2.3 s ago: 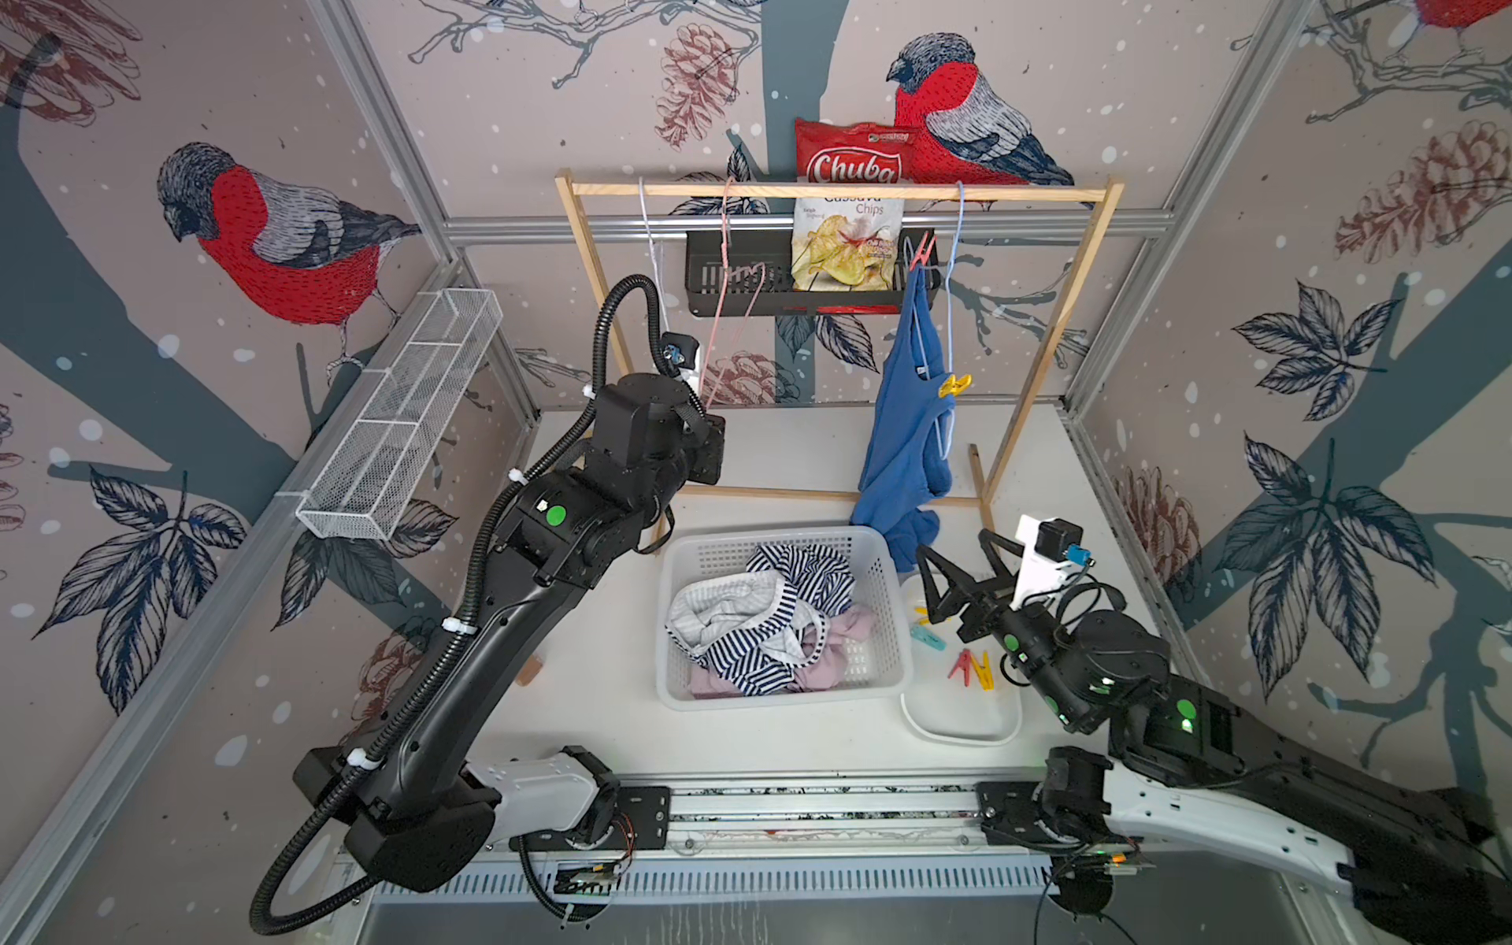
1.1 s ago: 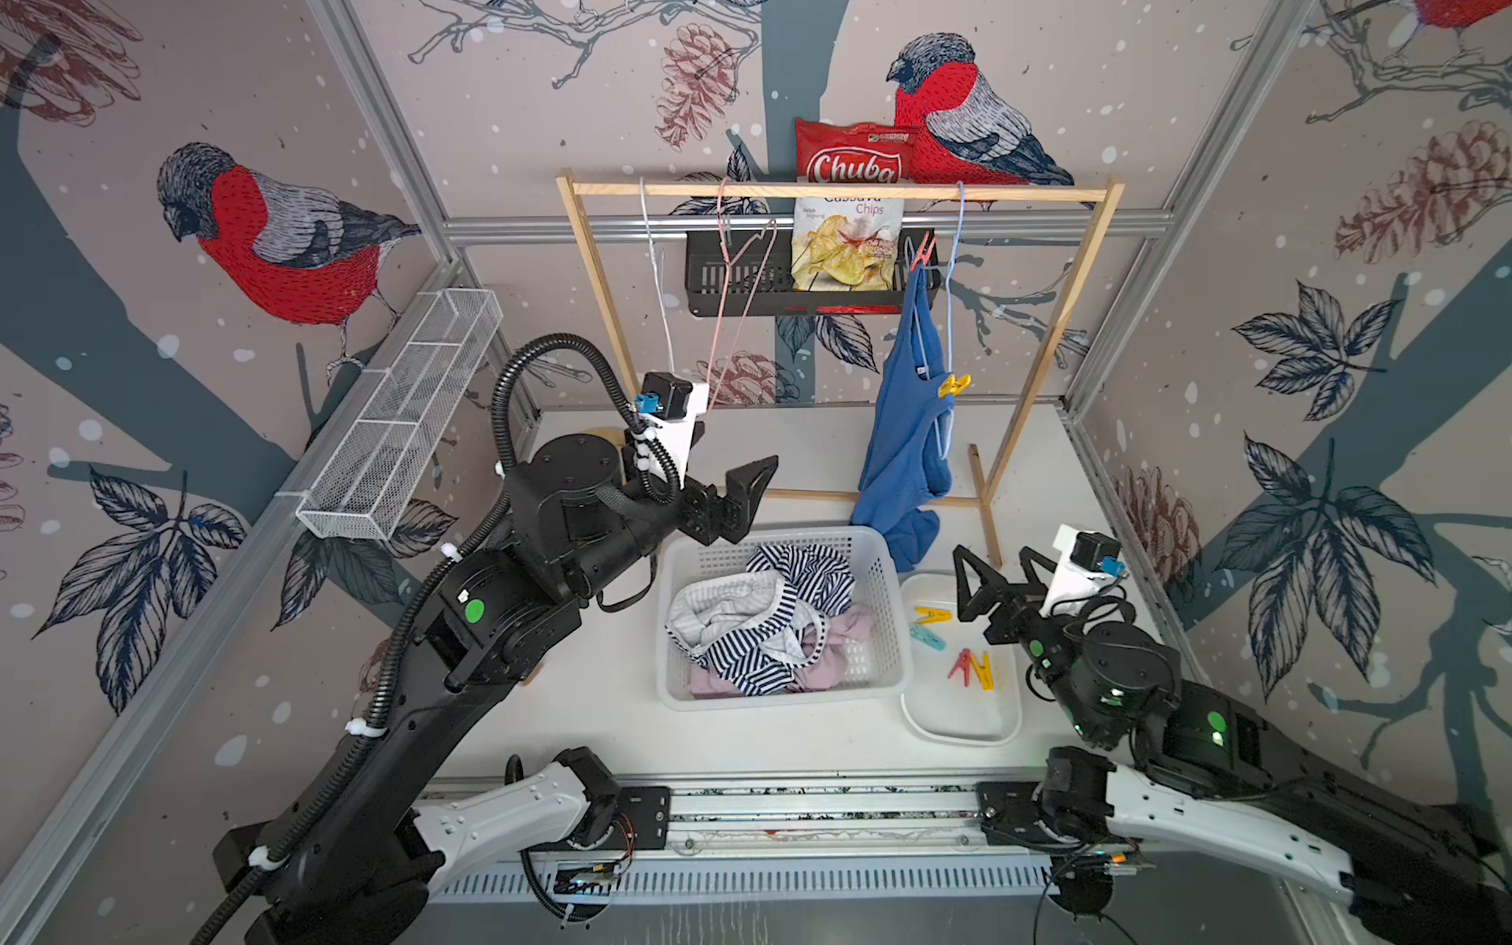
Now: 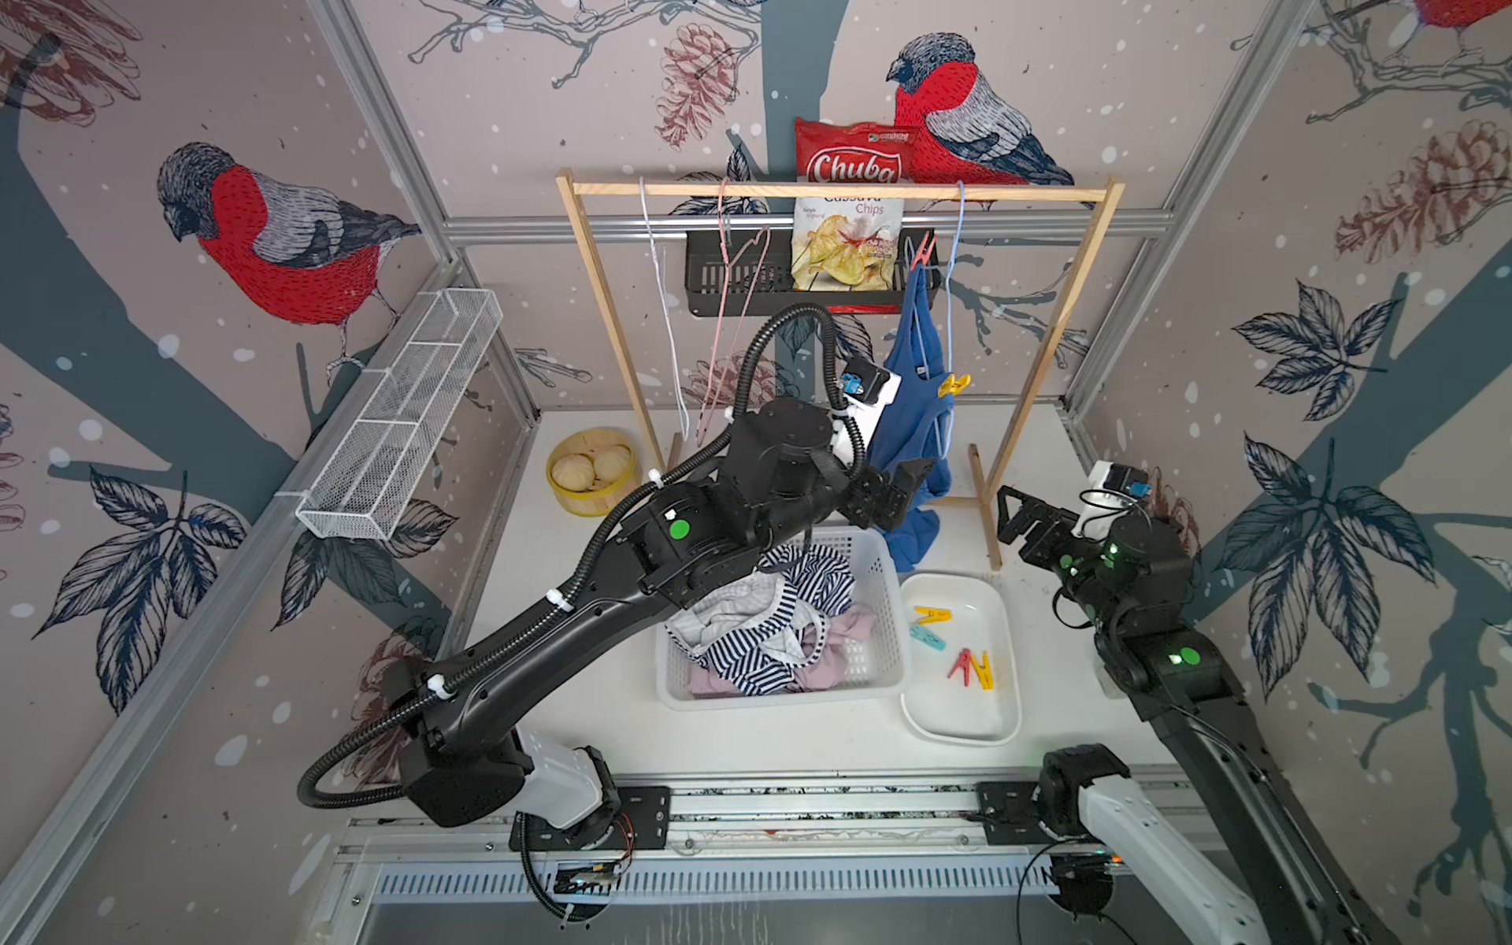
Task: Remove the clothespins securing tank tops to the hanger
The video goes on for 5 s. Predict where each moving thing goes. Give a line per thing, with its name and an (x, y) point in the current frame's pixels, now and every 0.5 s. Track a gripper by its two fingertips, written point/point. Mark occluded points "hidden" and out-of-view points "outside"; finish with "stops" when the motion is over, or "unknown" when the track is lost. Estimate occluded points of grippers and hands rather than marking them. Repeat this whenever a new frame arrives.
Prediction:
blue tank top: (905, 444) (912, 440) (920, 436) (919, 433) (902, 417) (881, 423) (873, 421) (842, 415) (816, 469) (796, 535) (786, 582)
light blue wire hanger: (947, 326) (958, 322) (969, 317) (954, 305) (931, 272) (911, 295) (875, 297) (825, 267) (803, 333) (787, 417) (780, 464)
red clothespin: (921, 250) (942, 250) (962, 250) (968, 260) (952, 226) (953, 246) (945, 223) (924, 168) (905, 241) (883, 339) (861, 399)
yellow clothespin: (954, 385) hidden hidden hidden hidden (874, 380) (810, 388) (724, 395) (692, 448) (680, 506) (702, 534)
robot's left gripper: (861, 420)/(926, 459) (921, 418)/(979, 448) (941, 412)/(959, 419) (925, 391)/(927, 392) (897, 352)/(900, 353) (860, 393)/(863, 394) (811, 424)/(814, 425) (740, 428)/(742, 430) (674, 456)/(676, 459) (680, 533)/(682, 536) (697, 561)/(699, 563)
robot's right gripper: (1001, 490)/(1055, 511) (998, 489)/(1047, 506) (996, 500)/(1046, 517) (999, 499)/(1049, 515) (1003, 505)/(1053, 521) (1007, 513)/(1058, 530) (1007, 513)/(1058, 530) (1001, 510)/(1049, 529) (985, 513)/(1029, 531) (974, 478)/(1018, 490) (978, 451)/(1004, 444)

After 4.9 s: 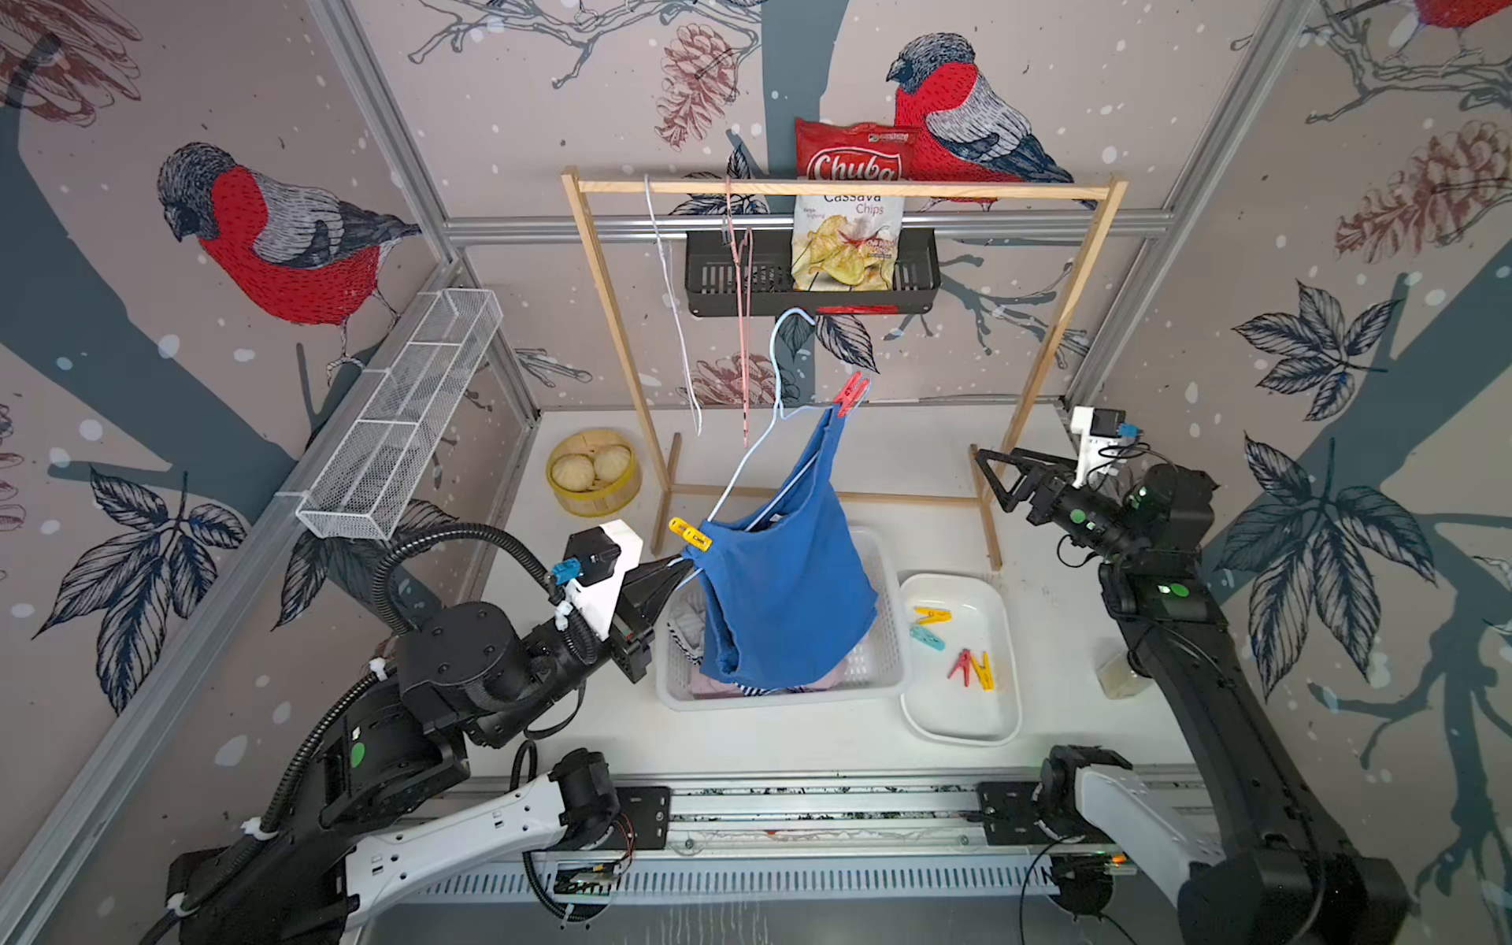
light blue wire hanger: (770, 461) (817, 480) (816, 458) (832, 456) (836, 449) (843, 454) (847, 457) (850, 458) (850, 462) (843, 452) (832, 435)
red clothespin: (850, 392) (905, 428) (902, 415) (936, 430) (940, 428) (954, 435) (962, 438) (964, 442) (962, 442) (974, 463) (995, 498)
yellow clothespin: (690, 534) (751, 536) (737, 502) (737, 491) (737, 475) (737, 477) (740, 480) (740, 482) (741, 487) (736, 486) (725, 482)
robot's left gripper: (689, 556)/(691, 559) (741, 557)/(743, 560) (725, 525)/(727, 527) (729, 511)/(730, 513) (728, 495)/(729, 498) (729, 497)/(730, 499) (730, 501)/(731, 503) (730, 503)/(731, 505) (733, 507)/(733, 509) (732, 512)/(732, 515) (719, 503)/(720, 505)
robot's right gripper: (979, 454)/(1010, 453) (975, 444)/(992, 425) (972, 444)/(986, 416) (966, 431)/(974, 395) (962, 425)/(966, 388) (970, 446)/(966, 404) (972, 444)/(966, 412) (966, 437)/(962, 421) (959, 432)/(958, 426) (970, 396)/(971, 390) (1005, 474)/(1008, 469)

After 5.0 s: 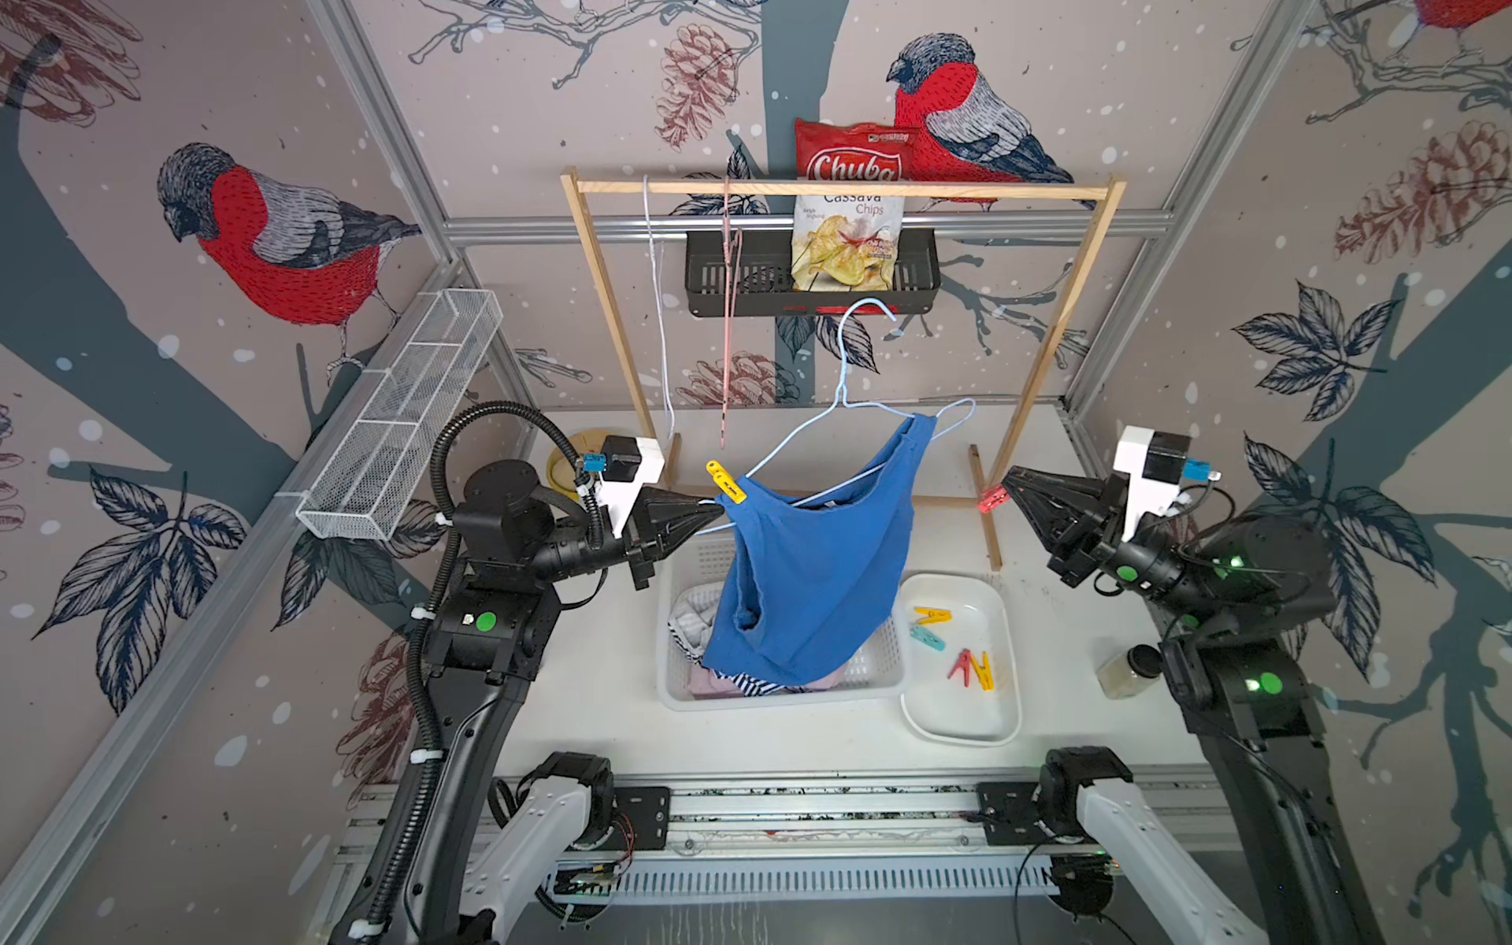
light blue wire hanger: (832, 435) (822, 425) (817, 423) (813, 421) (803, 413) (806, 415) (813, 418) (825, 430) (835, 447) (838, 472) (837, 494)
red clothespin: (995, 498) (959, 567) (952, 619) (971, 628) stops
yellow clothespin: (725, 482) (716, 480) (716, 477) (714, 475) (709, 470) (713, 470) (720, 471) (728, 462) (736, 455) (743, 485) (744, 522)
robot's left gripper: (719, 503)/(720, 505) (710, 503)/(712, 505) (709, 501)/(710, 503) (708, 497)/(710, 500) (704, 493)/(705, 496) (712, 494)/(714, 496) (714, 491)/(715, 493) (719, 497)/(721, 499) (711, 475)/(746, 551) (710, 469)/(747, 543) (732, 498)/(751, 575)
robot's right gripper: (1005, 474)/(1008, 469) (964, 544)/(968, 543) (950, 600)/(954, 601) (947, 600)/(979, 612) (942, 501)/(971, 497) (849, 374)/(894, 357) (812, 356)/(859, 339) (805, 358)/(815, 353) (831, 399)/(834, 396) (848, 442)/(849, 437) (848, 463)/(848, 458)

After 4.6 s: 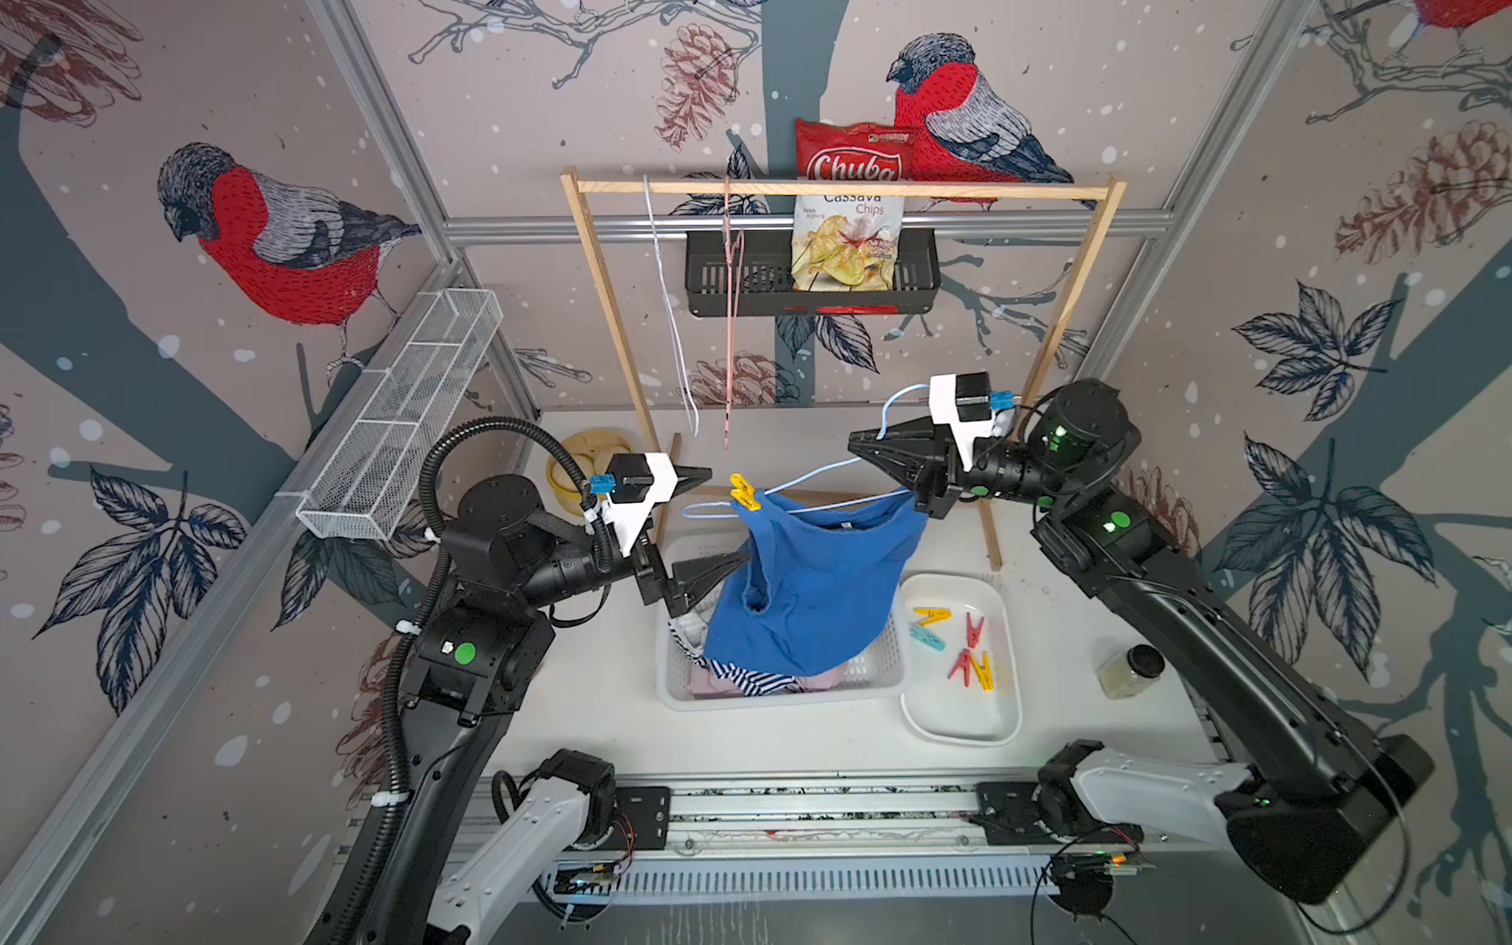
blue tank top: (813, 581) (813, 588) (808, 593) (806, 593) (806, 605) stops
light blue wire hanger: (839, 477) (836, 498) (824, 506) (815, 508) (803, 538) (796, 565) (794, 580) stops
yellow clothespin: (744, 491) (744, 529) (737, 539) (732, 539) (702, 503) (704, 498) (723, 507) (752, 517) (788, 529) (824, 541) (824, 529)
robot's left gripper: (711, 473)/(746, 550) (735, 503)/(750, 572) (741, 522)/(746, 540) (733, 517)/(735, 522) (678, 469)/(682, 473) (702, 477)/(706, 481) (714, 485)/(717, 489) (769, 499)/(771, 503) (819, 513)/(820, 517) (833, 516)/(835, 523) (810, 469)/(842, 539)
robot's right gripper: (850, 445)/(850, 440) (848, 464)/(847, 459) (835, 468)/(834, 463) (820, 472)/(819, 467) (790, 492)/(790, 487) (770, 529)/(770, 526) (770, 529)/(781, 517) (801, 523)/(809, 495) (825, 549)/(819, 509) (818, 554)/(813, 525) (822, 550)/(821, 539)

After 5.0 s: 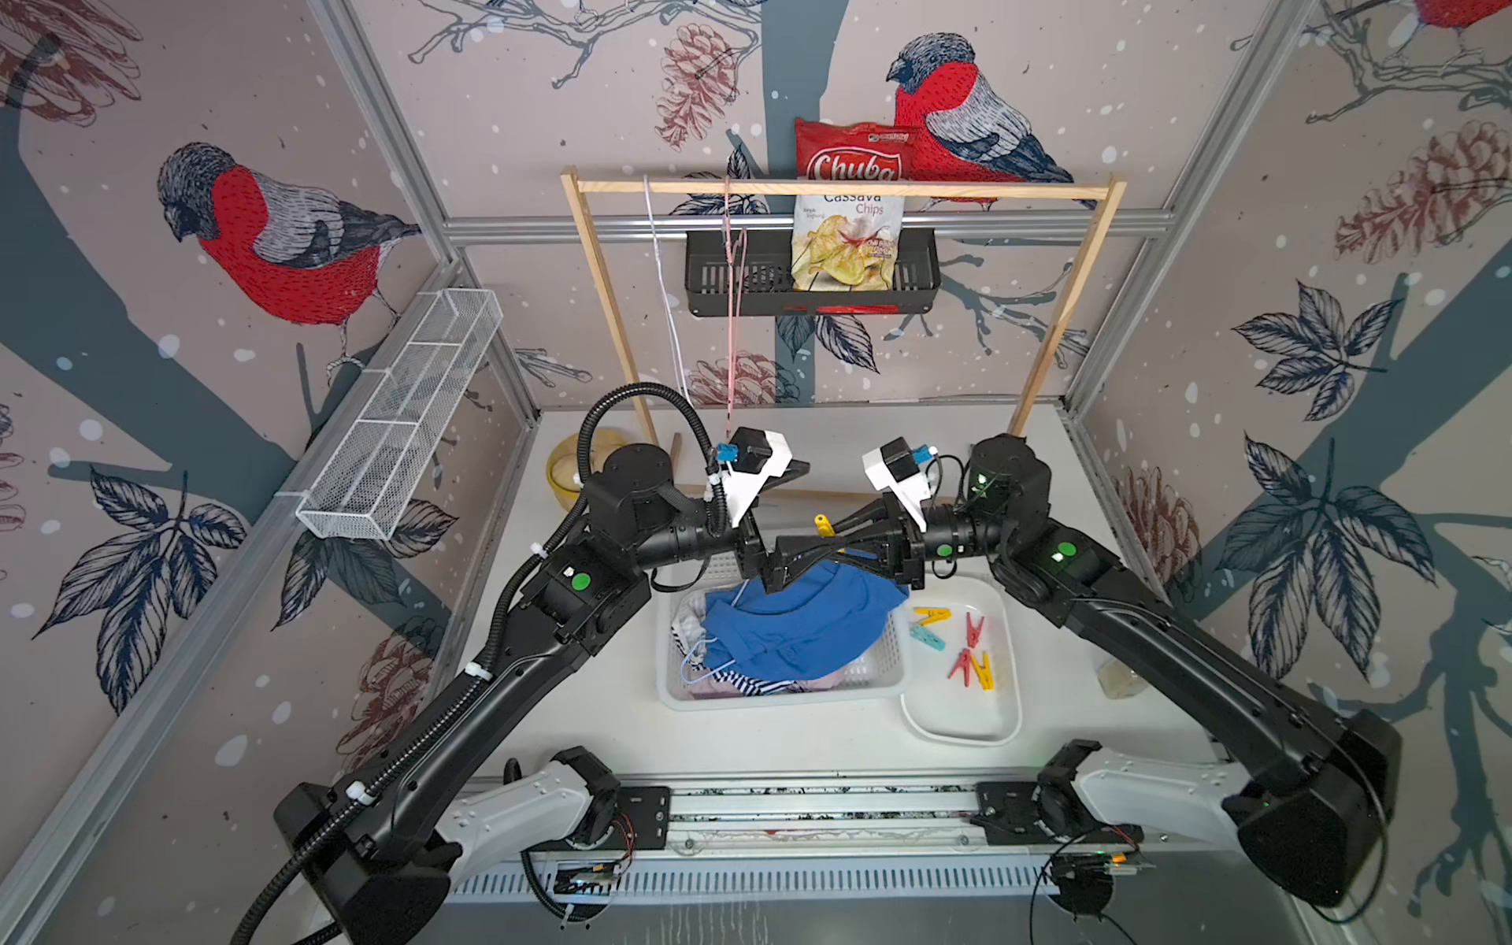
blue tank top: (806, 614) (806, 614) (806, 614) (806, 614) (806, 613) (806, 611) (806, 610) (794, 585) stops
light blue wire hanger: (794, 584) (794, 584) (794, 584) (794, 584) (793, 580) (791, 570) (789, 560) (762, 499) (788, 494) (812, 494) (821, 500)
yellow clothespin: (824, 529) (913, 557) (967, 590) (969, 614) hidden hidden (961, 628) stops
robot's left gripper: (810, 469)/(842, 539) (767, 473)/(813, 532) (767, 524)/(812, 561) (738, 554)/(771, 566) (736, 563)/(762, 573) (752, 578)/(758, 580) (743, 544)/(745, 545) (731, 499)/(734, 500) (756, 515)/(758, 517) (766, 515)/(768, 517) (773, 516)/(775, 518)
robot's right gripper: (822, 550)/(821, 539) (887, 550)/(895, 546) (962, 601)/(971, 604) (953, 625)/(965, 631) (943, 617)/(970, 631) (954, 605)/(981, 620) (947, 590)/(969, 601) (894, 543)/(917, 539) (852, 500)/(882, 492) (850, 489)/(884, 482) (852, 474)/(854, 474)

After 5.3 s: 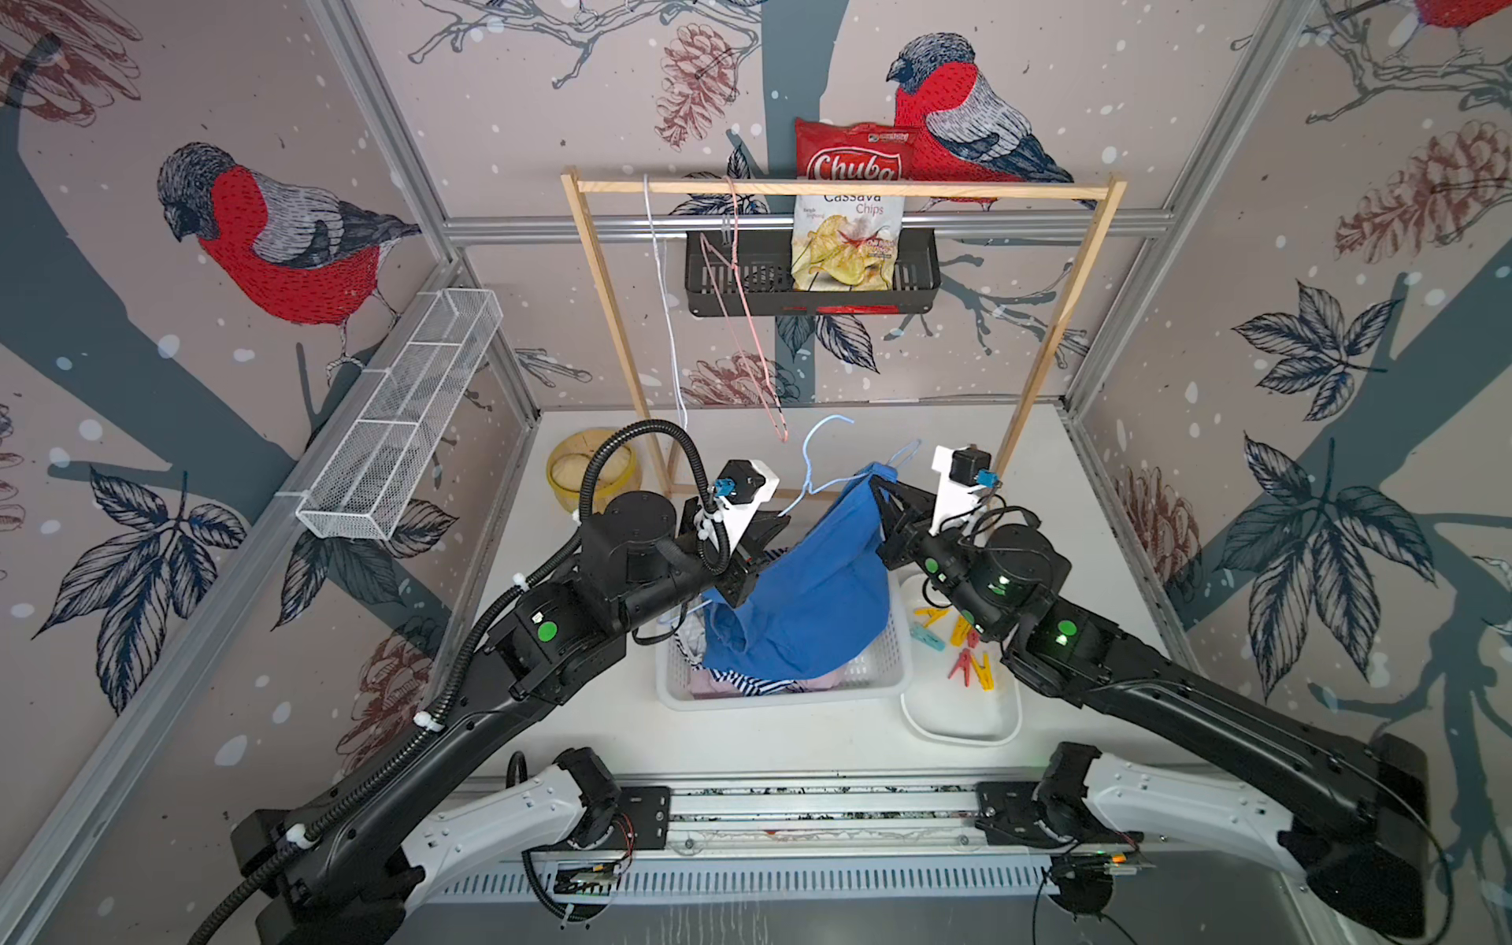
blue tank top: (806, 591) (817, 586) (829, 582) (851, 577) (878, 573) (886, 570) (891, 567) (891, 567) (887, 568) (863, 572) (819, 580)
light blue wire hanger: (827, 503) (834, 507) (841, 510) (885, 519) (942, 526) (939, 523) (940, 524) (941, 521) (940, 489) (898, 402) (784, 371)
robot's left gripper: (783, 515)/(785, 517) (764, 530)/(765, 533) (769, 508)/(771, 511) (774, 541)/(777, 546) (791, 533)/(795, 542) (822, 562)/(857, 629) (889, 562)/(919, 620) (918, 563)/(942, 604) (934, 553)/(937, 557) (870, 486)/(872, 488) (749, 474)/(751, 476)
robot's right gripper: (874, 478)/(876, 477) (978, 457)/(980, 458) (963, 494)/(966, 495) (995, 449)/(998, 450) (981, 463)/(983, 464) (965, 462)/(967, 463) (969, 459)/(971, 460) (970, 459)/(973, 460) (974, 460)/(976, 461) (930, 441)/(932, 441) (826, 477)/(828, 477)

